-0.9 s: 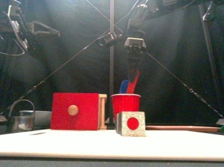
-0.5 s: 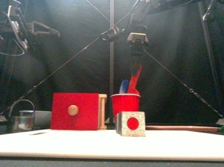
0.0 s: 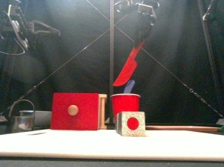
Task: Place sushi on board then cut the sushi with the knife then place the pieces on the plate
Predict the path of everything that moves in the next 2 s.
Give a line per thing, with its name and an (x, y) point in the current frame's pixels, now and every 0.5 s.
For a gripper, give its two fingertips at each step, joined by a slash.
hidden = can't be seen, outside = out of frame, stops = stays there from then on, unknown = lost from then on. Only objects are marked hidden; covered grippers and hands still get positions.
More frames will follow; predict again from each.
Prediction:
red plastic knife: (128, 67) (125, 56) (124, 50) stops
blue plastic utensil: (125, 101) (129, 102) (132, 103) stops
left gripper: (60, 32)/(59, 35) (77, 39)/(77, 48) (96, 46)/(94, 60) (109, 53)/(106, 64) (111, 57)/(109, 61)
right gripper: (136, 48)/(138, 47) (141, 40)/(141, 39) (144, 37)/(143, 35) stops

